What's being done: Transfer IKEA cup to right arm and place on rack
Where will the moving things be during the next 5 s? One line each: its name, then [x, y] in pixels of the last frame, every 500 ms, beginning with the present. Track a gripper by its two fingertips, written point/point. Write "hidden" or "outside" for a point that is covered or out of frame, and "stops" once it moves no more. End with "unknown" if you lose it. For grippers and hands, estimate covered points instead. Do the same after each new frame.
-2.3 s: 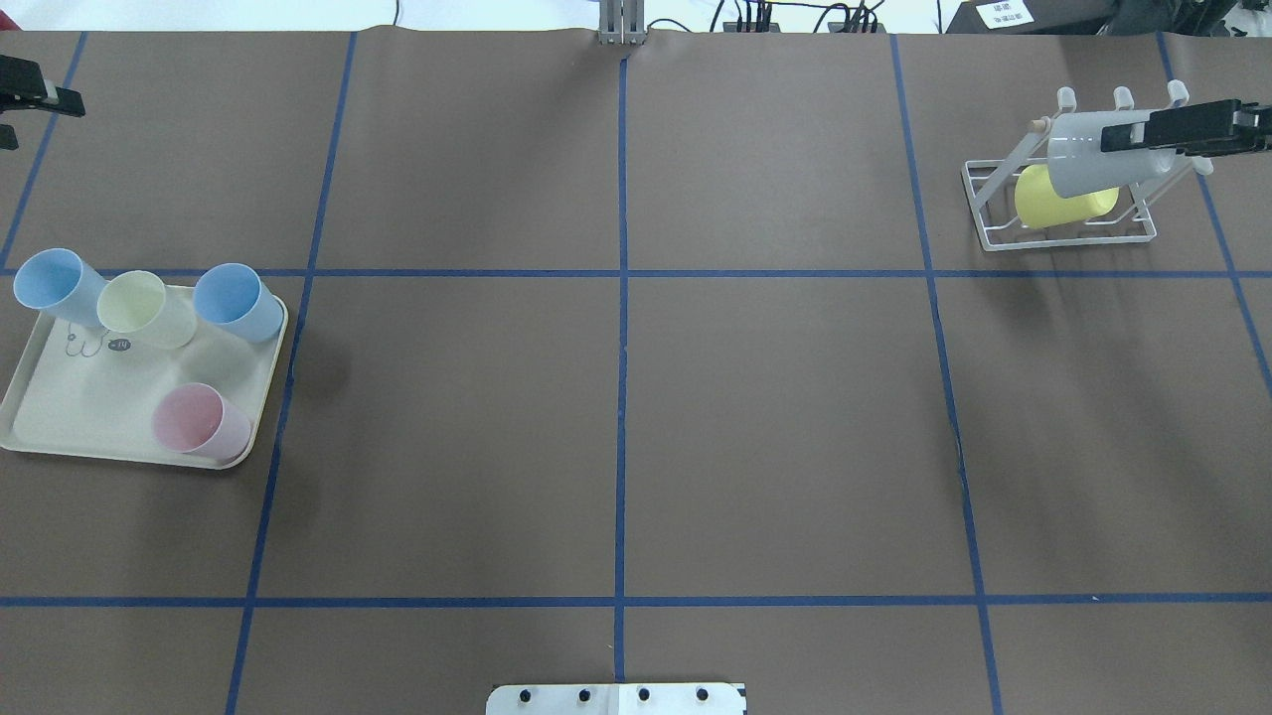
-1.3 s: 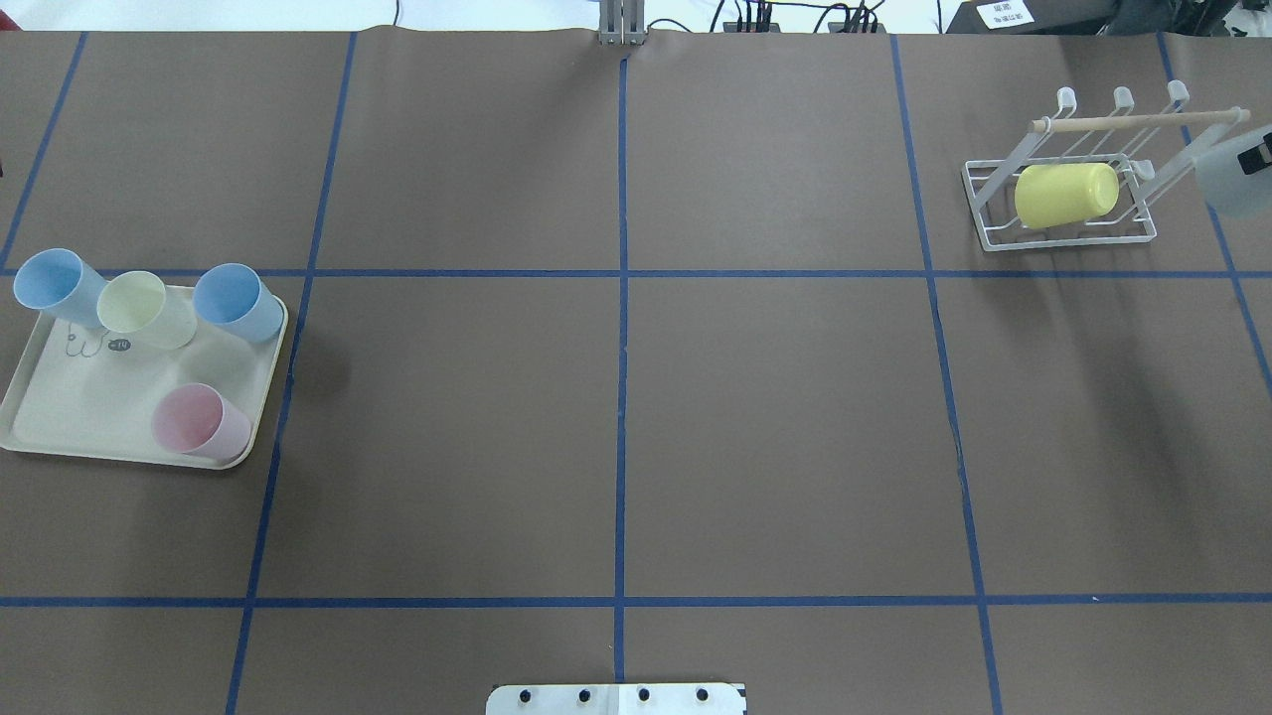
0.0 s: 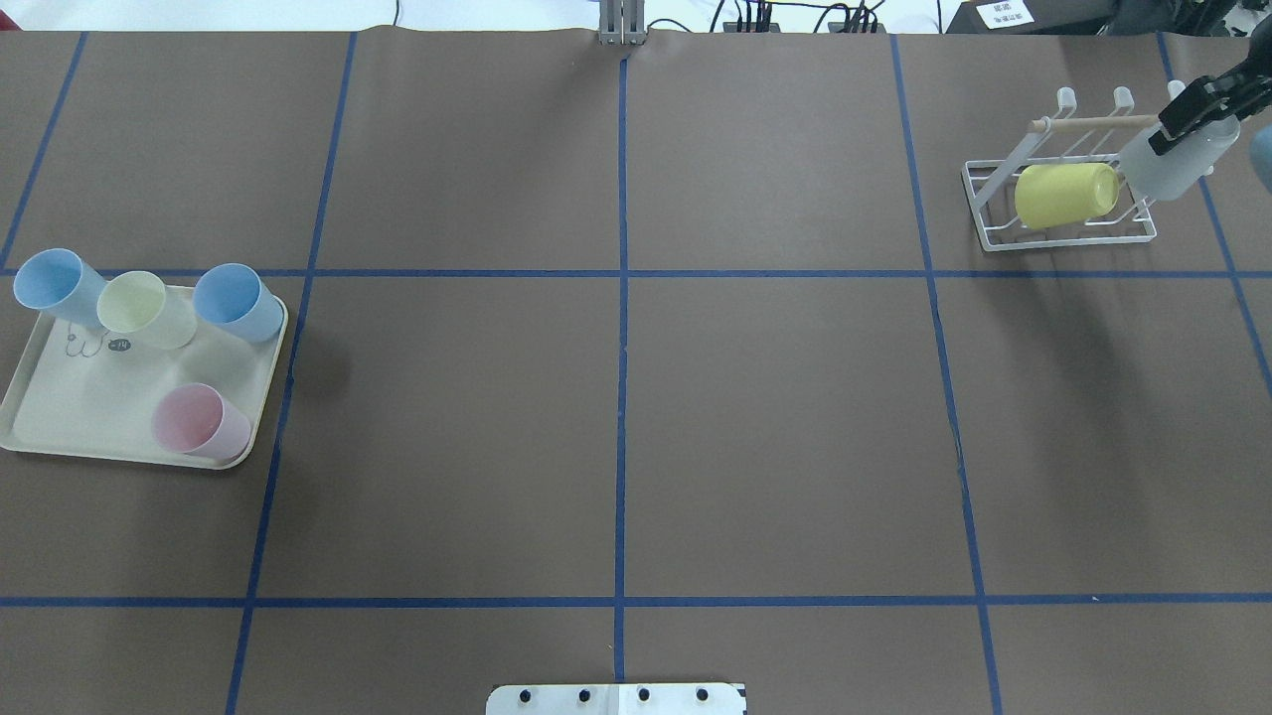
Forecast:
grey cup: [1177, 155] [1166, 155] [1163, 157] [1146, 169] [1130, 180] [1121, 188] stops
robot's left gripper: outside outside outside outside outside outside outside/[74, 248] [69, 372]/[146, 347] [98, 419]/[168, 400] [110, 436]/[177, 419] [129, 436]/[183, 423]
robot's right gripper: [1157, 147]/[1207, 131] [1146, 146]/[1195, 130] [1141, 149]/[1191, 133] [1131, 156]/[1179, 140] [1118, 164]/[1167, 147] [1108, 157]/[1174, 136] [1103, 149]/[1168, 129] stops

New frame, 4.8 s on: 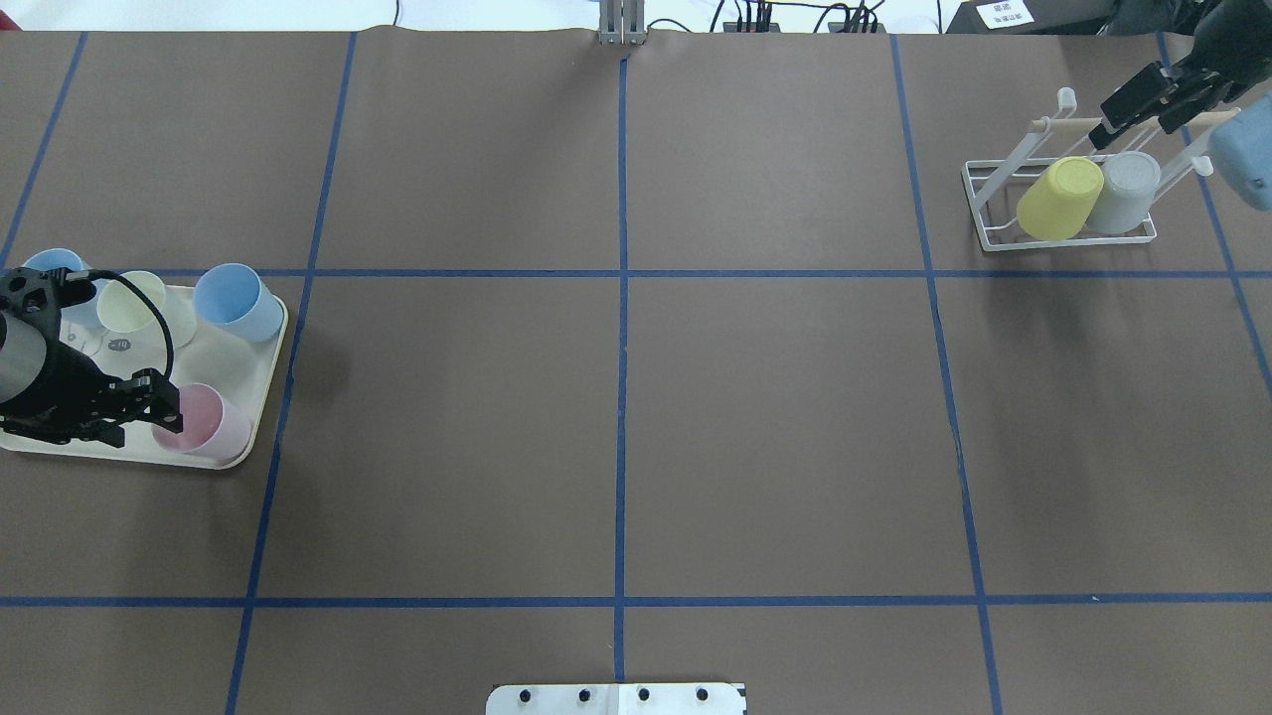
pink cup: [201, 421] [205, 419] [217, 394] [271, 344] [400, 325] [510, 314] [560, 283] [569, 253] [553, 242] stops
robot's left gripper: [121, 437]/[182, 422] [158, 431]/[181, 425] [175, 414]/[177, 414] [231, 353]/[233, 353] [369, 344]/[371, 343] [477, 334]/[479, 333] [541, 315]/[543, 313] [527, 274]/[528, 272] [519, 275]/[519, 272] [517, 288]/[517, 285] [531, 294]/[531, 290]
robot's right gripper: [1096, 144]/[1160, 129] [1105, 154]/[1170, 138] [1100, 154]/[1165, 142] [1042, 175]/[1109, 167] [910, 210]/[975, 217] [800, 260]/[859, 278] [742, 279]/[790, 306] [709, 241]/[742, 287] [670, 247]/[690, 302] [647, 252]/[664, 307] [637, 262]/[642, 323]

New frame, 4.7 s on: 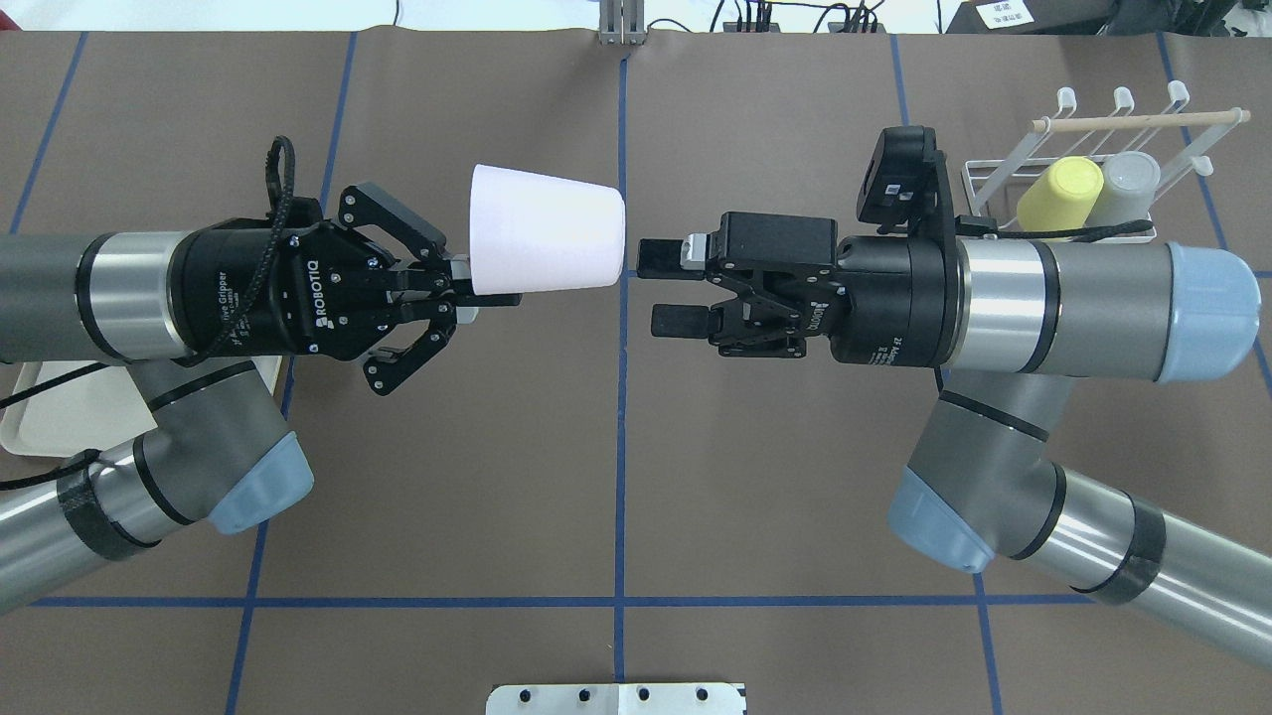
pink cup: [545, 232] [554, 237] [561, 244] [568, 258] [576, 272] [585, 279] [598, 283] [649, 271] [751, 241] [933, 152] [1090, 125]
robot's left gripper: [523, 289]/[523, 286] [531, 295]/[531, 292] [540, 303]/[540, 300] [552, 325]/[552, 321] [555, 331]/[555, 328] [557, 336]/[557, 333] [553, 370]/[549, 302] [517, 372]/[504, 245] [463, 327]/[464, 224] [395, 273]/[420, 190] [364, 242]/[400, 169]
robot's right gripper: [639, 261]/[652, 316] [641, 258]/[641, 322] [626, 253]/[626, 318] [622, 252]/[622, 317] [617, 249]/[617, 312] [608, 262]/[609, 310] [626, 269]/[621, 313] [658, 277]/[648, 320] [774, 221]/[775, 257] [946, 131]/[962, 159] [1100, 110]/[1122, 130]

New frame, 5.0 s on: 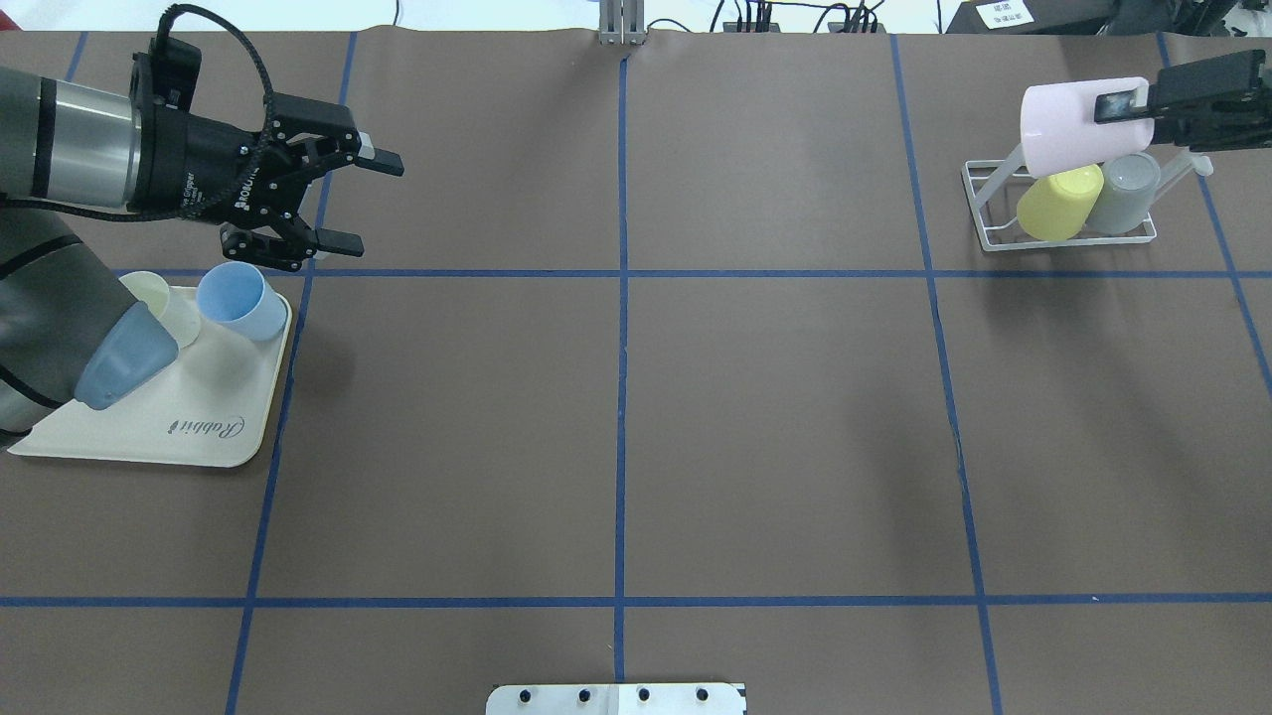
pink cup: [1085, 125] [1197, 115] [1242, 124] [1253, 135] [1236, 135] [1223, 140] [1217, 144] [1211, 148] [1202, 152] [1179, 187] [1179, 187]
robot's left gripper: [365, 242]/[401, 169] [356, 235]/[395, 165] [349, 230]/[390, 164] [348, 227]/[389, 162] [347, 231]/[388, 166] [347, 232]/[388, 167] [348, 232]/[388, 167] [347, 232]/[388, 167] [347, 233]/[388, 168] [347, 233]/[388, 168] [301, 228]/[352, 178]
robot's right gripper: [1095, 111]/[1117, 132] [1205, 108]/[1241, 111] outside [1268, 131]/outside [1237, 130]/outside [1222, 139]/[1270, 117] [1214, 137]/[1261, 116] [1201, 146]/[1248, 126] [1187, 149]/[1233, 130] [1173, 148]/[1237, 121] [1165, 129]/[1230, 102]

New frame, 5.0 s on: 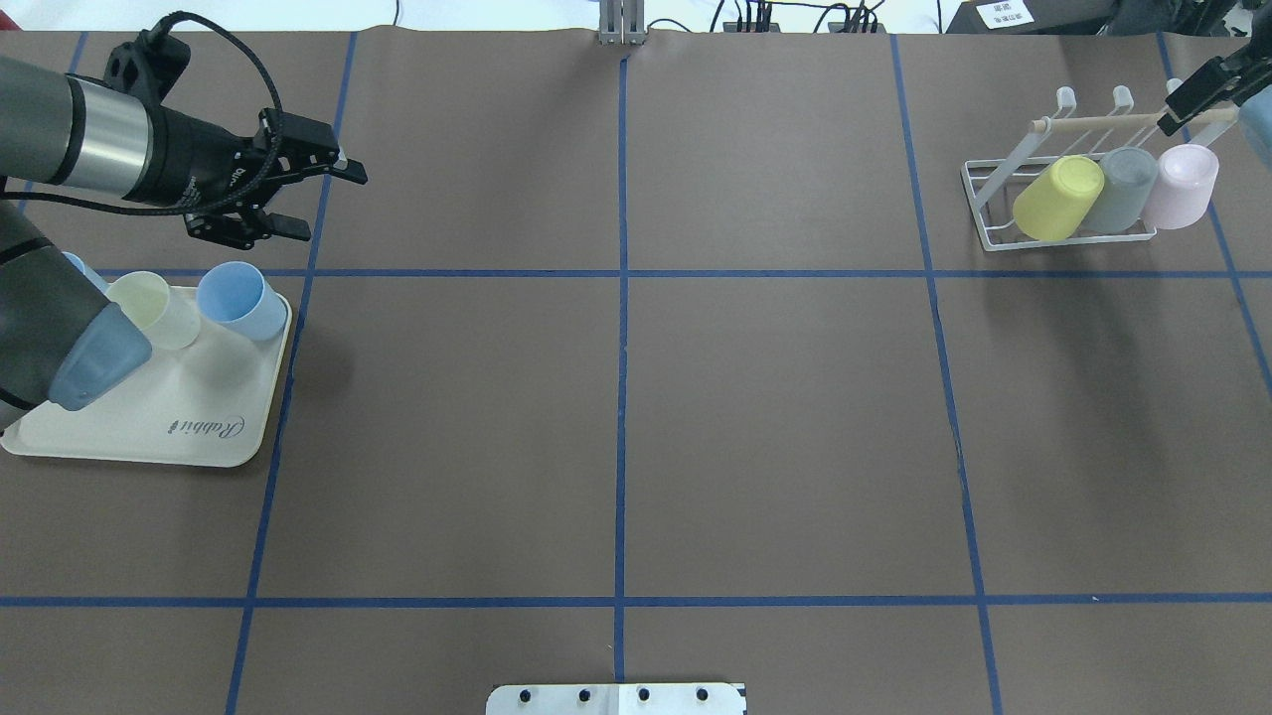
light blue cup: [66, 292] [66, 292] [66, 292] [66, 292] [67, 292] [63, 295] [32, 273] [25, 220] [188, 204] [373, 191] [566, 215]
robot's left gripper: [306, 228]/[356, 177] [76, 216]/[142, 197] outside outside/[14, 265] outside/[53, 289] [34, 295]/[45, 296] [0, 273]/[2, 273] outside [60, 168]/[62, 167] [331, 193]/[333, 191] [535, 245]/[537, 242]
robot's right gripper: [1166, 130]/[1230, 102] [1157, 126]/[1220, 100] [1157, 131]/[1219, 106] [1153, 135]/[1213, 112] [1152, 136]/[1212, 113] [1152, 136]/[1213, 113] [1151, 135]/[1210, 112] [1106, 130]/[1168, 112] [1006, 142]/[1075, 134] [879, 153]/[947, 169] [778, 175]/[833, 213]

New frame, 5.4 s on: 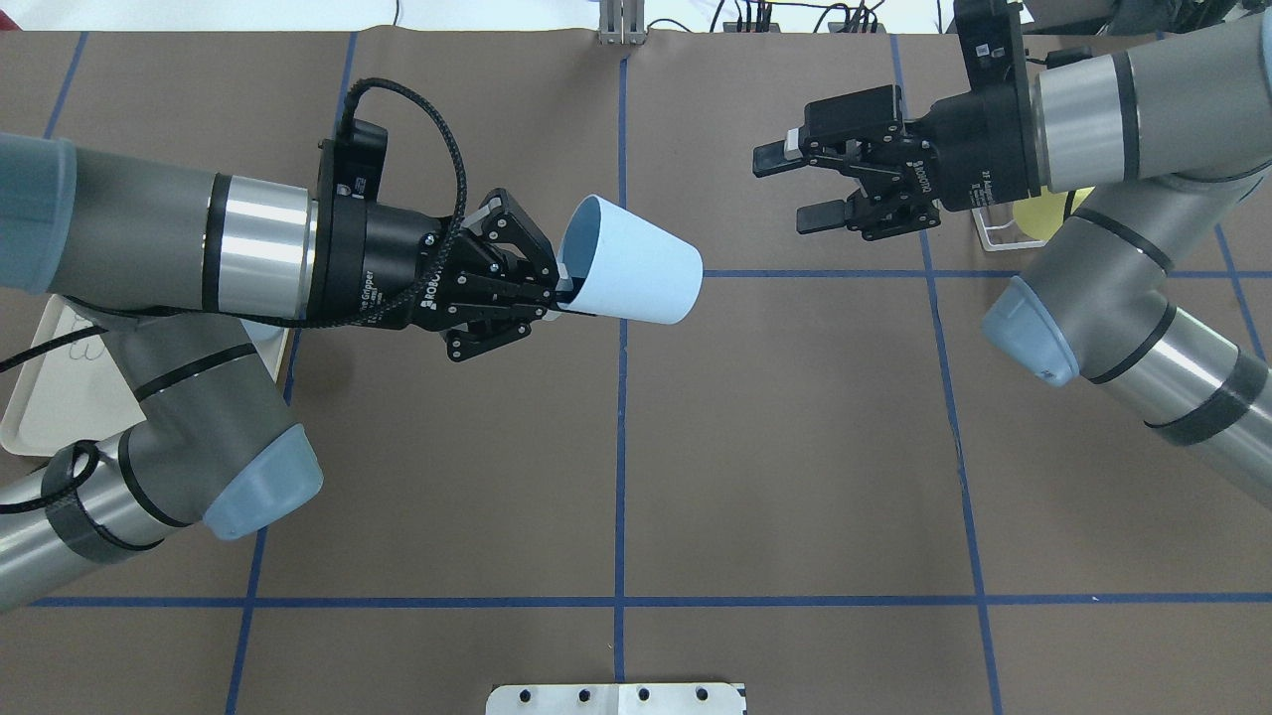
light blue cup: [632, 262] [646, 297] [642, 281] [644, 273] [653, 278] [658, 278] [663, 282] [668, 283] [692, 257] [739, 204] [779, 161]
robot's left gripper: [599, 300]/[601, 297] [620, 341]/[621, 338] [617, 326]/[618, 323] [622, 318]/[623, 315] [633, 325]/[633, 321] [638, 326]/[638, 322] [643, 329]/[643, 325] [636, 352]/[638, 301] [526, 292]/[517, 181] [410, 242]/[418, 157] [339, 239]/[365, 179]
robot's right gripper: [754, 167]/[794, 221] [729, 178]/[739, 249] [723, 209]/[718, 286] [708, 230]/[700, 305] [700, 238]/[691, 312] [695, 254]/[684, 321] [700, 263]/[687, 326] [695, 269]/[685, 321] [723, 248]/[711, 298] [744, 214]/[750, 242] [822, 122]/[845, 142]

